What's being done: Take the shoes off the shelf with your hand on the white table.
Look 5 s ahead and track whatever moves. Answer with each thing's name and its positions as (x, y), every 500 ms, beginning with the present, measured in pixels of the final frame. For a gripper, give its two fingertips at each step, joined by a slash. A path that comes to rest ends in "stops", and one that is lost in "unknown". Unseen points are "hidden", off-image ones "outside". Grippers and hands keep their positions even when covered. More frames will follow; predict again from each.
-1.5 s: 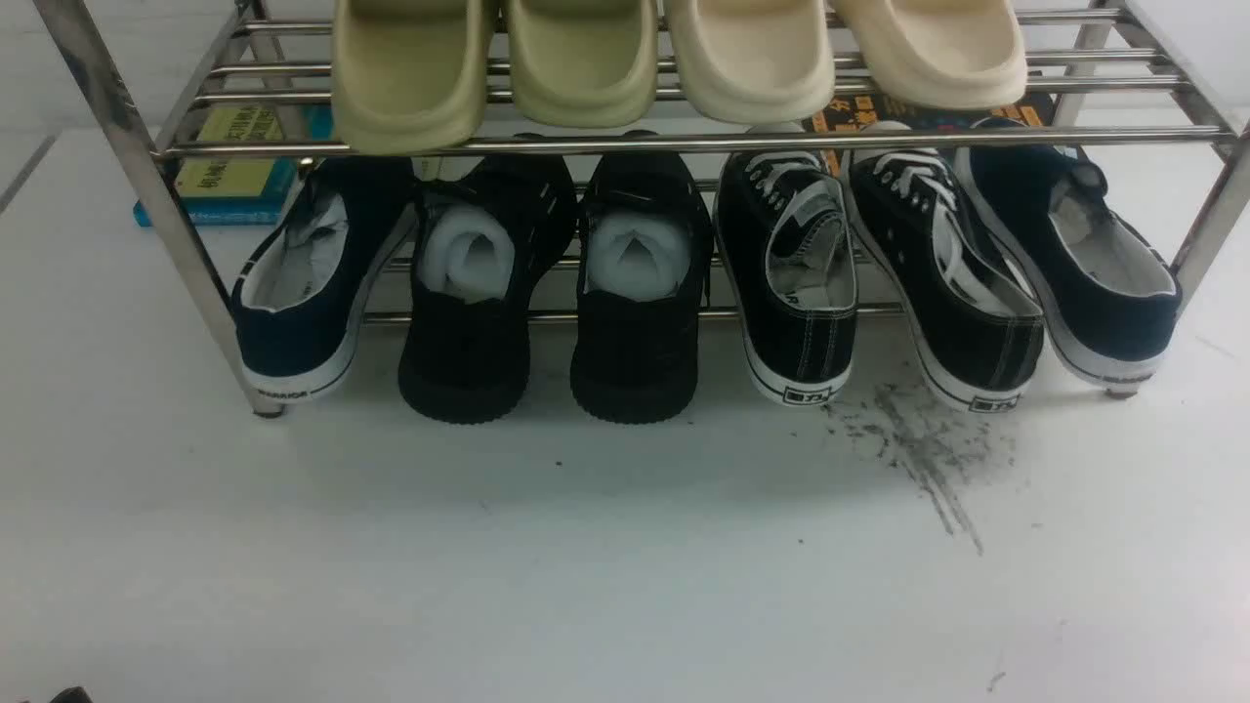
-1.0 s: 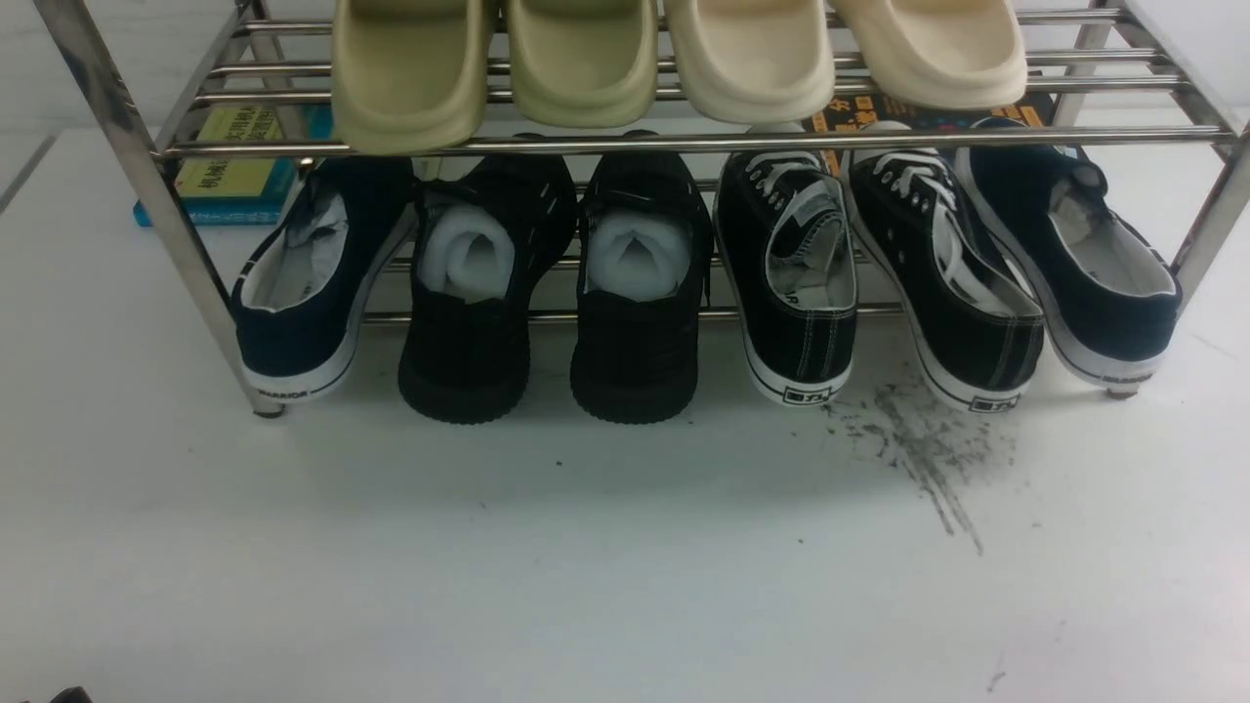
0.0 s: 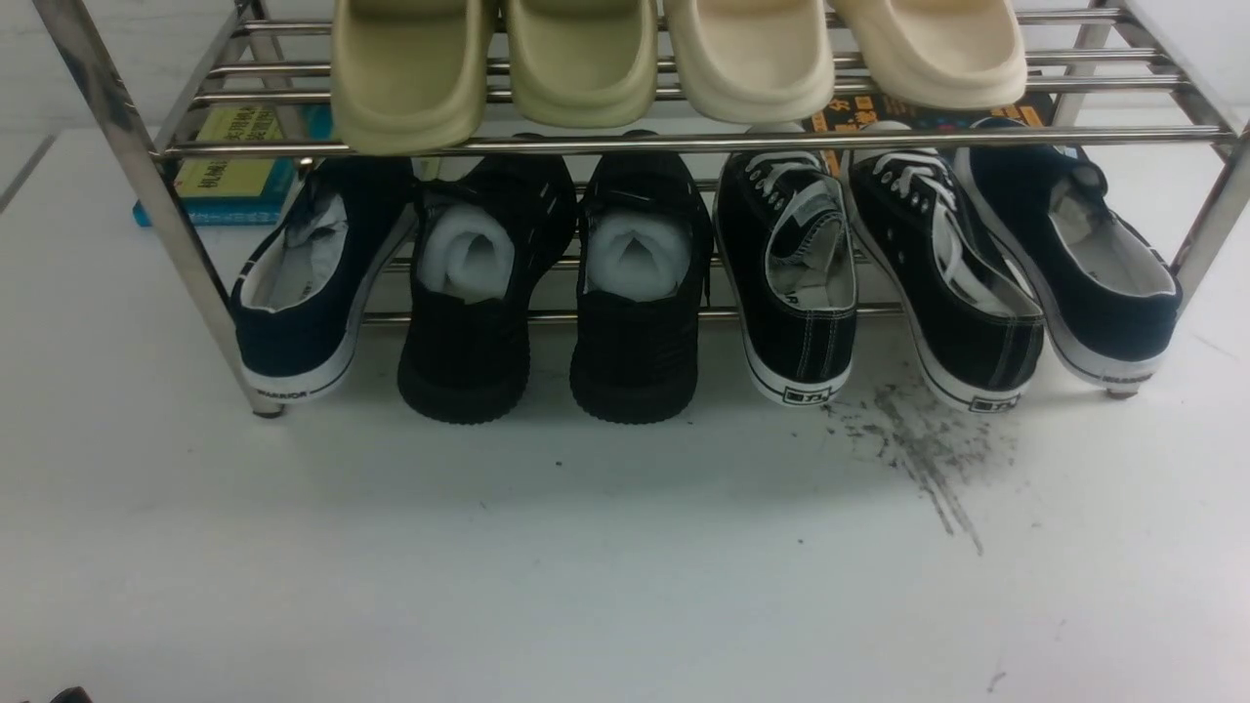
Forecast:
black canvas sneaker with white laces: (947, 269) (947, 269) (947, 269) (947, 269) (947, 269) (951, 270) (971, 273) (1115, 305) (1012, 615) (774, 590) (740, 574)
robot's right gripper: outside outside outside (1004, 516)/(1007, 515) (959, 322)/(999, 310) (909, 310)/(964, 294) (961, 298)/(963, 297) (1117, 291)/(1120, 290) (1076, 687)/(1080, 686) (784, 682)/(789, 681) (704, 671)/(712, 671)

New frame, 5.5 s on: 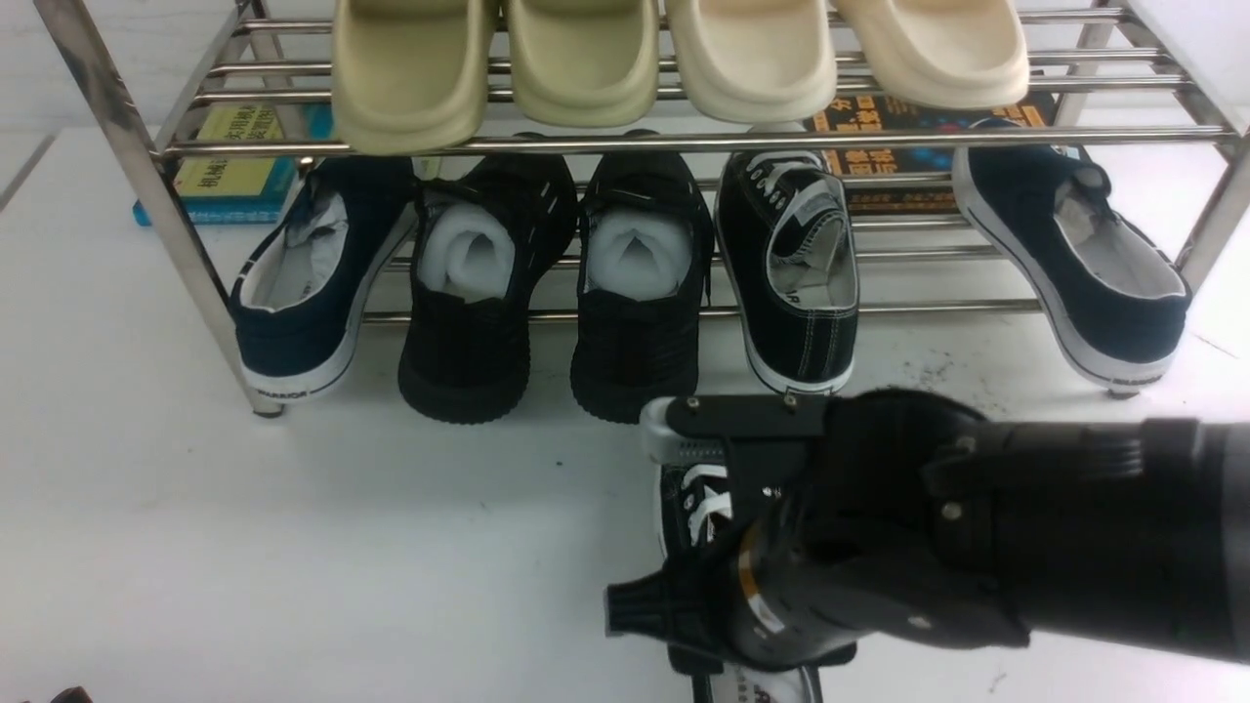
black canvas sneaker with white laces: (787, 268) (787, 268) (802, 270) (841, 277) (852, 307) (754, 427) (656, 546) (624, 575) (607, 579) stops
robot's right gripper: (686, 627)/(761, 624) (772, 329)/(858, 322) (743, 283)/(800, 276) (760, 306)/(800, 298) (899, 288)/(902, 288) (919, 383)/(922, 382) (627, 621)/(633, 619) (529, 665)/(536, 661) (591, 660)/(599, 657) (614, 654)/(626, 652) (586, 671)/(627, 664)

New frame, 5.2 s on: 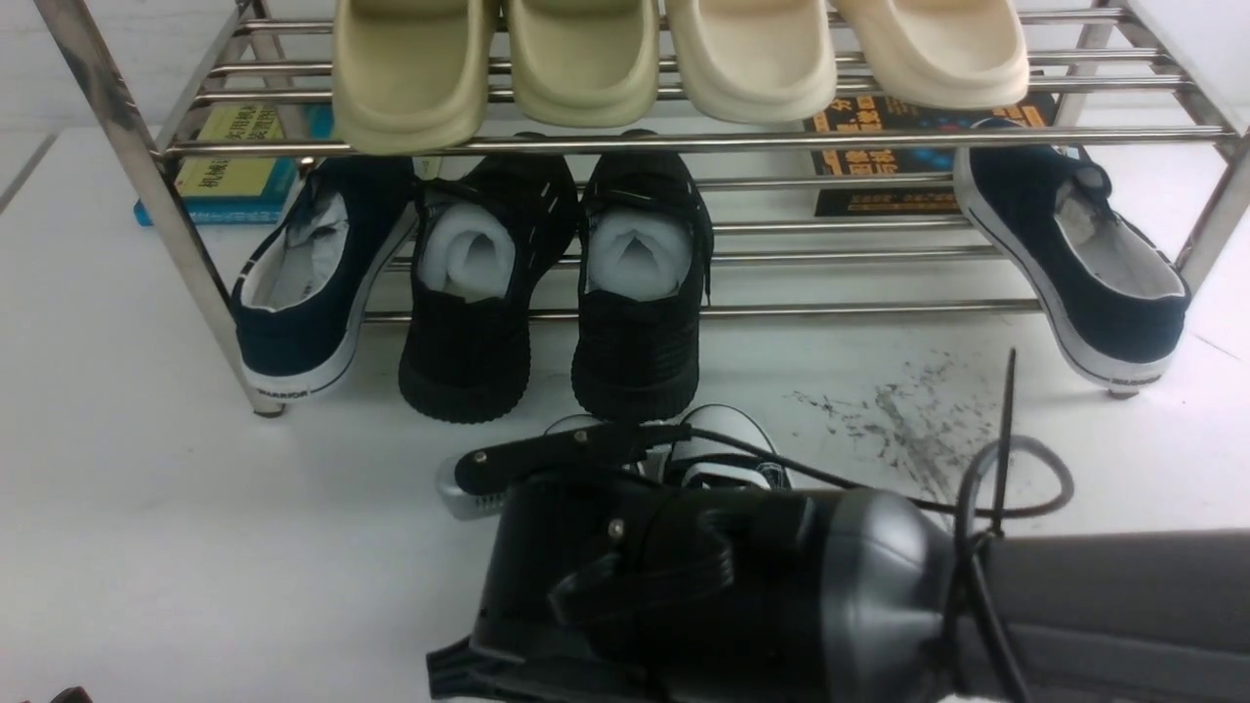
black canvas sneaker with white laces: (740, 574) (740, 574) (740, 574) (740, 574) (769, 571) (884, 562) (884, 577) stops
black canvas sneaker with white laces: (600, 578) (600, 578) (600, 578) (600, 578) (626, 573) (734, 559) (740, 574) stops
robot's right gripper: (562, 665)/(633, 650) (522, 510)/(607, 469) (664, 673)/(747, 633) (654, 653)/(730, 639) (677, 691)/(709, 684) (812, 656)/(819, 655) (817, 696)/(827, 695) (738, 663)/(853, 639) (724, 548)/(807, 520) outside (1229, 527)/(1229, 526)

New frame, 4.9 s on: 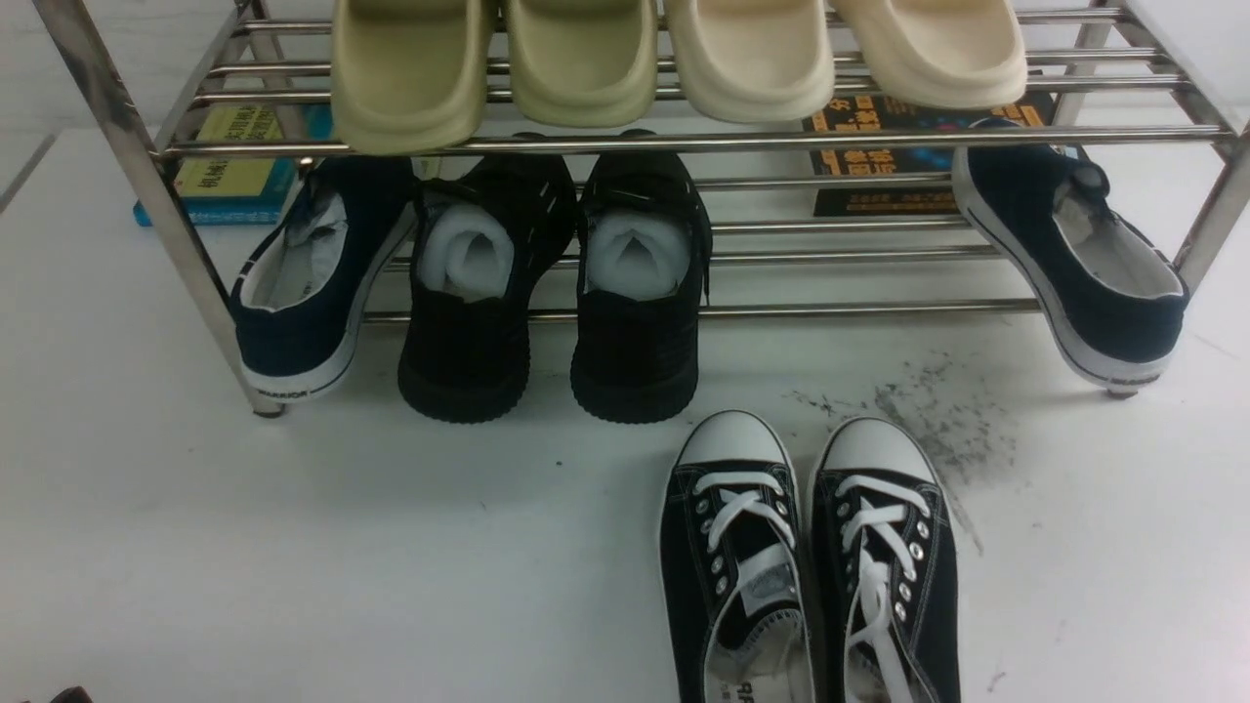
robot's right gripper: outside (1098, 645)/(1099, 643) (1083, 670)/(1084, 667) (1235, 678)/(1238, 676) outside outside outside outside outside stops

